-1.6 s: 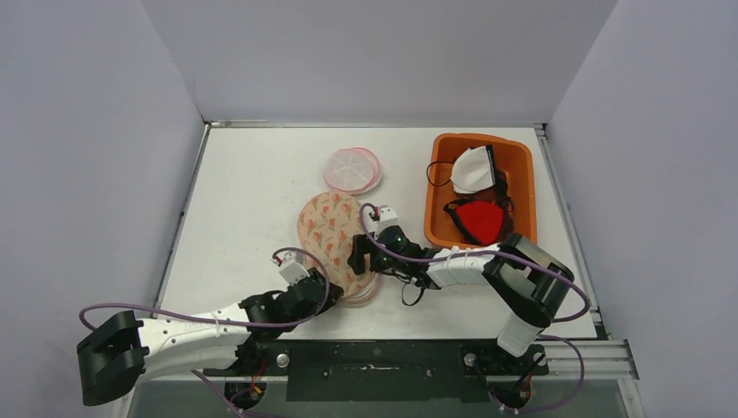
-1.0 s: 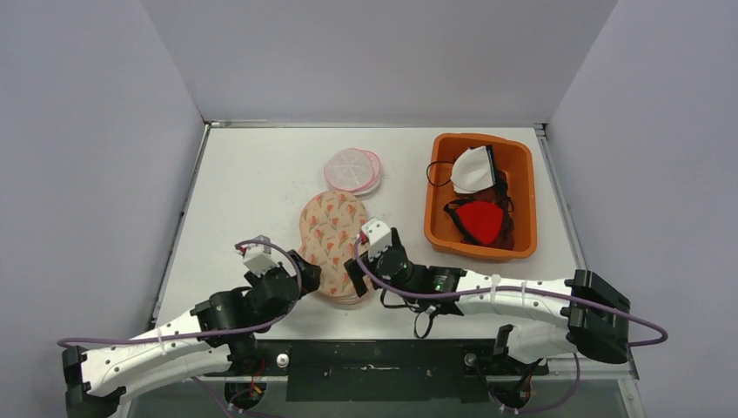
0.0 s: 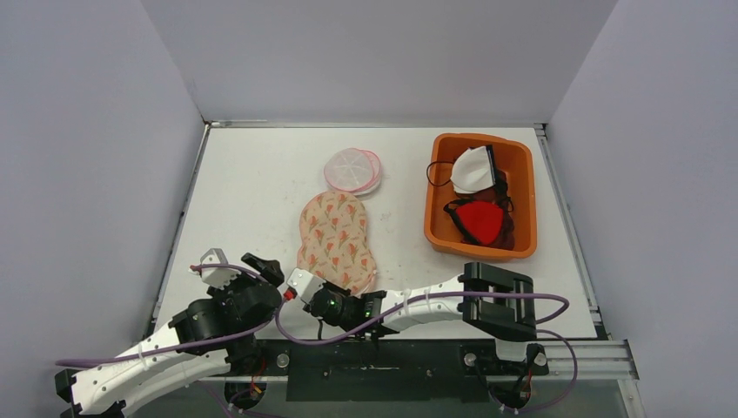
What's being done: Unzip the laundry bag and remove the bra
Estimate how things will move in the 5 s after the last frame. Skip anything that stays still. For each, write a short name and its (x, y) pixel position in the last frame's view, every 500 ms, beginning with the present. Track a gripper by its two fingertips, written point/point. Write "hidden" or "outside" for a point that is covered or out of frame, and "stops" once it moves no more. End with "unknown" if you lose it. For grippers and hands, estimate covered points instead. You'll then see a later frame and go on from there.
peach patterned laundry bag: (337, 246) (343, 250) (349, 254) (363, 252) (372, 251) (372, 251) (373, 254) (373, 260) stops
robot's left gripper: (253, 280)/(275, 262) (256, 278)/(278, 260) (284, 269)/(310, 256) (293, 266)/(318, 254) (293, 262)/(317, 249) (292, 264)/(315, 252) (297, 264)/(318, 253) (309, 250)/(326, 243) (328, 248)/(333, 246) (326, 256)/(328, 256) (325, 258)/(327, 257)
robot's right gripper: (320, 292)/(322, 289) (342, 275)/(344, 273) (397, 262)/(400, 261) (403, 274)/(426, 269) (377, 270)/(407, 258) (361, 273)/(376, 264) (360, 293)/(370, 287) (355, 299)/(376, 285) (355, 252)/(382, 249) (350, 250)/(372, 252) (345, 253)/(364, 256)

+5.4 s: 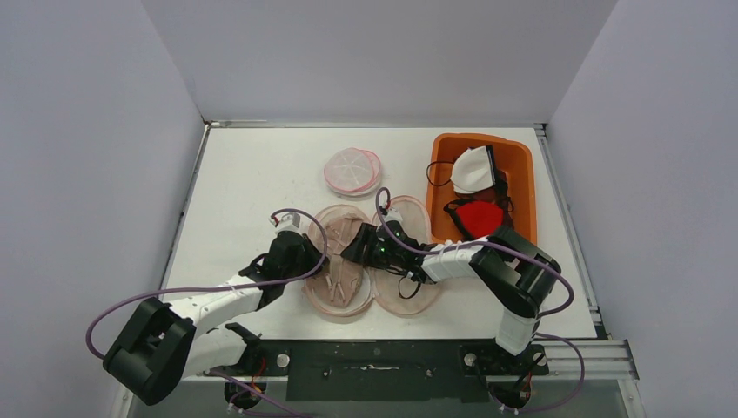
beige bra: (339, 261) (338, 261) (341, 256) (344, 249) (370, 213) (419, 180) (451, 167) (458, 163) (465, 165) (474, 178) (481, 188)
robot's left gripper: (325, 259)/(327, 258) (326, 260)/(327, 259) (319, 254)/(325, 252) (300, 249)/(313, 243) (294, 249)/(308, 243) (298, 261)/(311, 253) (308, 260)/(320, 253) (314, 261)/(325, 254) stops
robot's right gripper: (343, 254)/(357, 258) (346, 255)/(350, 256) (346, 254)/(349, 254) (341, 249)/(344, 248) (360, 221)/(363, 219) (432, 164)/(436, 164) (475, 148)/(479, 149) (482, 150)/(485, 152) (491, 146)/(493, 147) (491, 180)/(499, 189) (479, 154)/(502, 170)

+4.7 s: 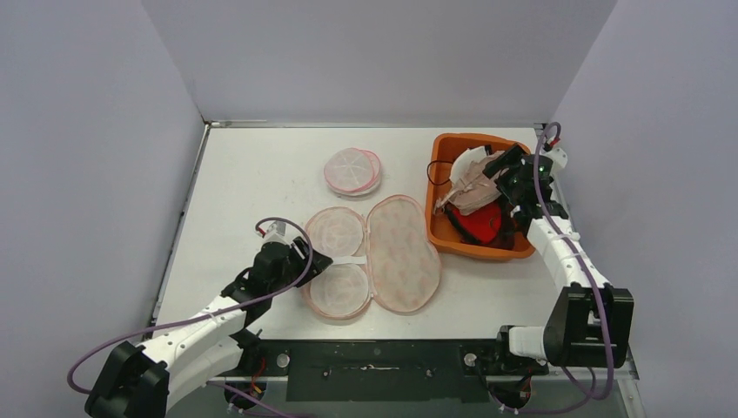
peach patterned laundry bag: (371, 259) (371, 259) (371, 259) (371, 259) (370, 259) (369, 259) (365, 258) (357, 258) (347, 258) (338, 260) (337, 260)
robot's left gripper: (319, 266)/(330, 259) (314, 266)/(326, 259) (303, 268)/(318, 260) (288, 277)/(313, 263) (289, 281)/(312, 267) (293, 282)/(315, 269) (295, 280)/(317, 267) (301, 279)/(319, 267) (305, 278)/(315, 271) (311, 276)/(317, 272) (300, 280)/(315, 269)
robot's right gripper: (488, 165)/(509, 184) (480, 182)/(492, 190) (425, 188)/(455, 194) (415, 252)/(448, 250) (412, 270)/(444, 269) (405, 267)/(438, 266) (407, 271)/(438, 270) (395, 270)/(416, 266) (379, 273)/(402, 262) (343, 290)/(366, 269) (370, 280)/(399, 265)

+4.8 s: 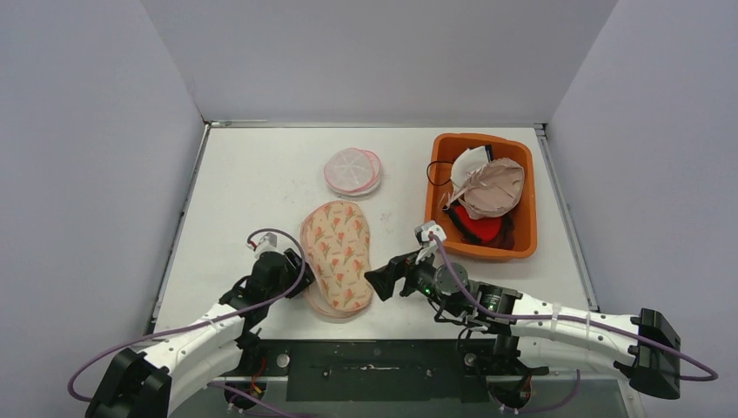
peach patterned laundry bag: (337, 260) (337, 260) (337, 260) (338, 261) (346, 262) (348, 262) (348, 262) (348, 263) (356, 264) stops
robot's left gripper: (308, 278)/(318, 271) (284, 271)/(304, 257) (296, 272)/(311, 263) (306, 276)/(307, 275) (316, 276)/(320, 272) (295, 262)/(310, 254) (310, 264)/(322, 261) (320, 268)/(323, 267) (336, 279)/(338, 278) (312, 265)/(330, 256) (317, 241)/(328, 236)
robot's right gripper: (365, 274)/(393, 259) (370, 282)/(399, 268) (370, 286)/(398, 272) (371, 286)/(399, 273) (379, 283)/(407, 272) (374, 288)/(402, 276) (373, 290)/(401, 277) (374, 290)/(401, 277) (372, 298)/(397, 288) (387, 274)/(417, 268) (370, 313)/(389, 301)

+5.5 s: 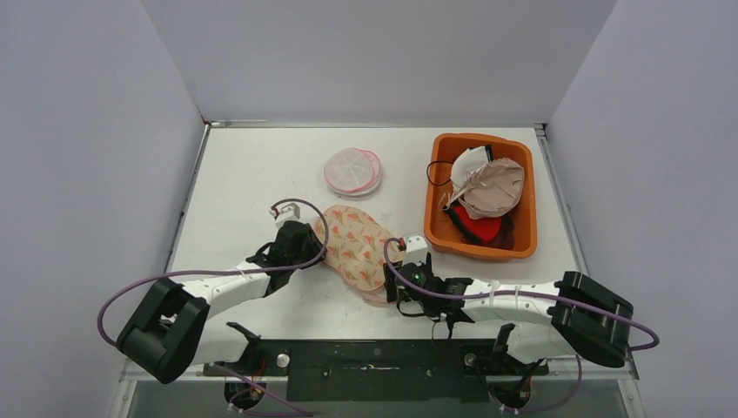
peach patterned laundry bag: (361, 254) (356, 258) (358, 259) (357, 259) (349, 262) (345, 263) (344, 263) (341, 263) (341, 263) (340, 263) (335, 262)
robot's left gripper: (317, 251)/(324, 248) (309, 267)/(315, 264) (300, 246)/(318, 238) (304, 252)/(319, 246) (303, 268)/(314, 260) (300, 273)/(316, 264) (315, 260)/(321, 257) (303, 272)/(308, 269) (297, 270)/(311, 262) (287, 273)/(303, 262) (287, 276)/(303, 264)
robot's right gripper: (387, 284)/(410, 277) (384, 285)/(415, 271) (389, 279)/(419, 279) (397, 269)/(423, 275) (393, 262)/(409, 262) (385, 246)/(416, 240) (364, 273)/(374, 267) (385, 292)/(392, 288) (376, 281)/(403, 272) (384, 271)/(413, 277) (384, 266)/(393, 269)

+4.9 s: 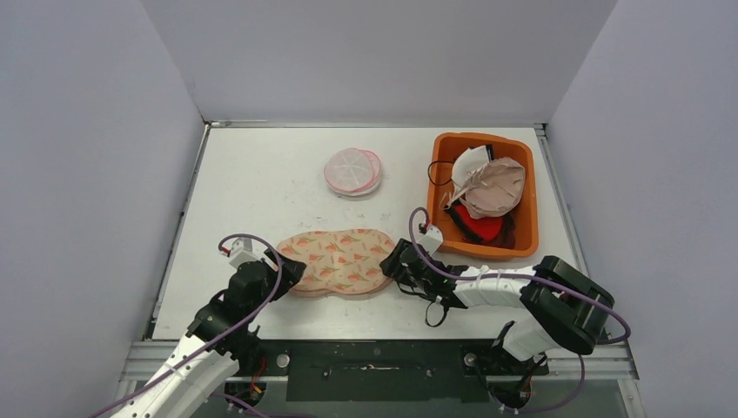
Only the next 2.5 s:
peach patterned laundry bag: (336, 262) (336, 252) (340, 231) stops
robot's left gripper: (287, 276)/(303, 264) (286, 272)/(302, 259) (283, 271)/(299, 258) (277, 269)/(297, 256) (264, 259)/(293, 242) (253, 265)/(279, 240)
robot's right gripper: (382, 265)/(395, 269) (384, 254)/(387, 255) (390, 231)/(395, 234) (360, 234)/(389, 230) (399, 247)/(426, 237) (419, 236)/(448, 235)

